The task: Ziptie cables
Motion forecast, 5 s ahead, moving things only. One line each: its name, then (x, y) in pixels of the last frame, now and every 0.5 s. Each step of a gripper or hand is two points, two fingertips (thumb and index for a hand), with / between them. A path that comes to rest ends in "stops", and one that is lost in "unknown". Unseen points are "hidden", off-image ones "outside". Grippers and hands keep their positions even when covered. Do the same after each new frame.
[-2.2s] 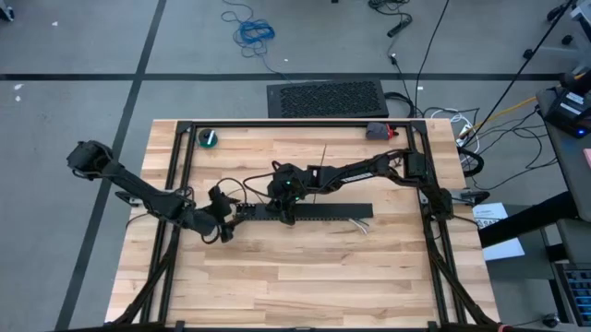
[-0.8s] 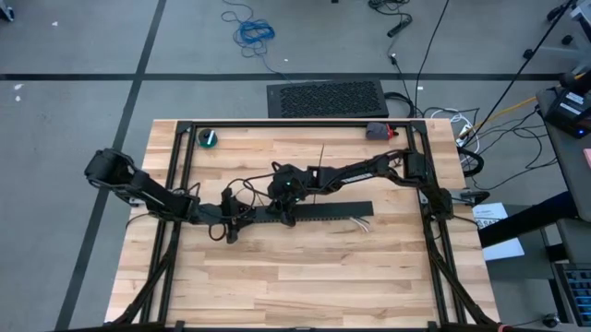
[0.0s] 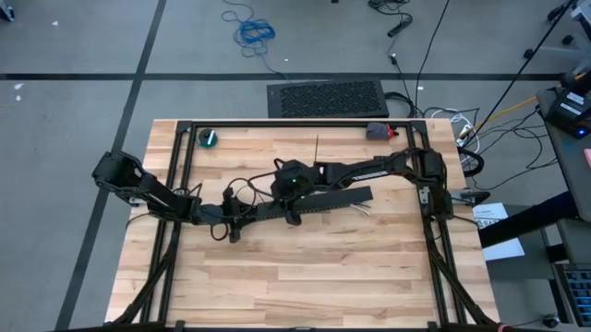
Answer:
straight black zip tie: (315, 165) (316, 165) (317, 166) (318, 166) (322, 165) (325, 164) stops

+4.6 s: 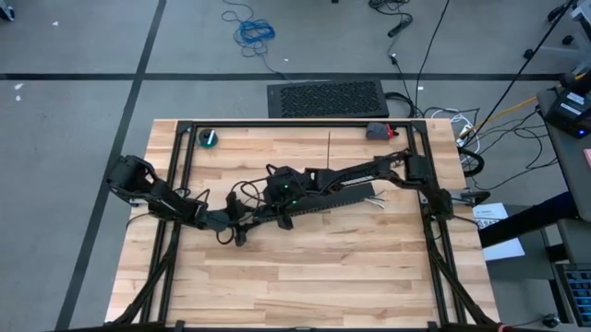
robot's left gripper: (257, 211)/(260, 223) (257, 211)/(260, 224) (257, 211)/(260, 224) (256, 212)/(260, 224) (259, 209)/(262, 224) (257, 199)/(260, 216) (245, 185)/(248, 203) (238, 187)/(240, 204) stops
robot's right gripper: (260, 214)/(260, 214) (272, 211)/(272, 211) (271, 212)/(271, 212) (271, 211)/(271, 211) (272, 207)/(271, 202) (294, 187)/(294, 178) (343, 173)/(345, 165) (356, 174)/(358, 167) (359, 178)/(361, 169) (369, 176)/(370, 168) (369, 177)/(371, 169)

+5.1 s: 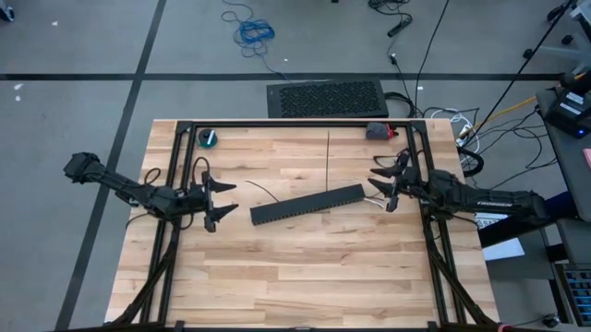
black slotted cable duct: (307, 204) (307, 204) (307, 204) (307, 204) (307, 204) (307, 204) (307, 204) (308, 207) (308, 222) (308, 229) (308, 229)
curved black zip tie: (264, 190) (264, 190) (264, 190) (264, 190) (264, 190) (264, 190) (264, 190) (264, 192) (266, 200) stops
straight black zip tie: (328, 161) (328, 161) (328, 161) (328, 161) (328, 161) (328, 161) (328, 161) (329, 165) (335, 184) (338, 191) (339, 192)
gloved hand: outside outside outside outside outside outside outside (309, 229)/(324, 201) (313, 246)/(324, 222) (317, 261)/(329, 240) (324, 283)/(336, 264)
robot's left gripper: (238, 188)/(240, 206) (237, 185)/(241, 203) (237, 185)/(241, 202) (236, 183)/(241, 200) (234, 179)/(239, 197) (236, 182)/(241, 201) (236, 183)/(241, 201) (236, 183)/(241, 201) (234, 177)/(240, 195) (238, 195)/(237, 215) (236, 217)/(228, 238)

